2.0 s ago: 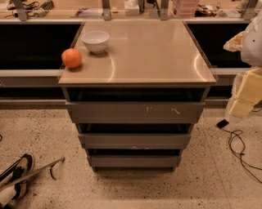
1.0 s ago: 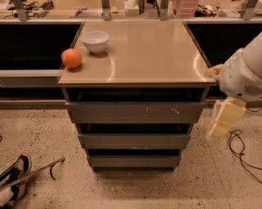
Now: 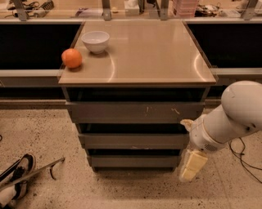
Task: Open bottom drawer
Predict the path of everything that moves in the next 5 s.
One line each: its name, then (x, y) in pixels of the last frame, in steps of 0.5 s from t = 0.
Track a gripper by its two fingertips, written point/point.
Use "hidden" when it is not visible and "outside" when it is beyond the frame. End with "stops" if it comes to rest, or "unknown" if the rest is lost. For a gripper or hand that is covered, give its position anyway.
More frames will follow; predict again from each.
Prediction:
robot gripper with yellow fingers: (181, 122)/(183, 181) (178, 140)/(179, 194) (174, 160)/(171, 207) (172, 161)/(170, 207) (168, 165)/(168, 207) (166, 161)/(166, 204) (166, 156)/(165, 198) (164, 155)/(163, 196) (160, 154)/(162, 193) (161, 155)/(163, 193) (164, 156)/(165, 192)

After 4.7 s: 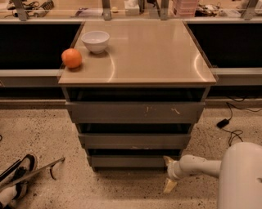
gray drawer: (134, 158) (134, 158) (134, 158) (134, 158) (134, 158) (134, 158) (134, 158) (134, 158) (134, 159) (134, 161) (134, 164)
robot gripper with yellow fingers: (164, 156)/(165, 193) (164, 156)/(165, 192) (164, 155)/(165, 190) (164, 155)/(165, 189) (161, 155)/(162, 189) (157, 154)/(159, 188) (156, 153)/(158, 188) (155, 154)/(158, 189) (154, 156)/(158, 191) (154, 158)/(158, 193) (151, 165)/(157, 200)

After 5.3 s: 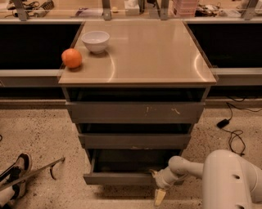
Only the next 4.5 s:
gray drawer: (134, 167) (134, 168) (135, 172) (135, 175) (135, 176) (135, 176) (135, 176) (135, 178) (135, 181) (135, 183)
robot gripper with yellow fingers: (150, 170)/(156, 205) (151, 173)/(158, 206) (154, 182)/(161, 207) (154, 190)/(162, 207) (152, 189)/(161, 207) (150, 186)/(159, 207) (149, 188)/(159, 207) (150, 191)/(159, 207) (150, 195)/(160, 207) (149, 200)/(159, 207)

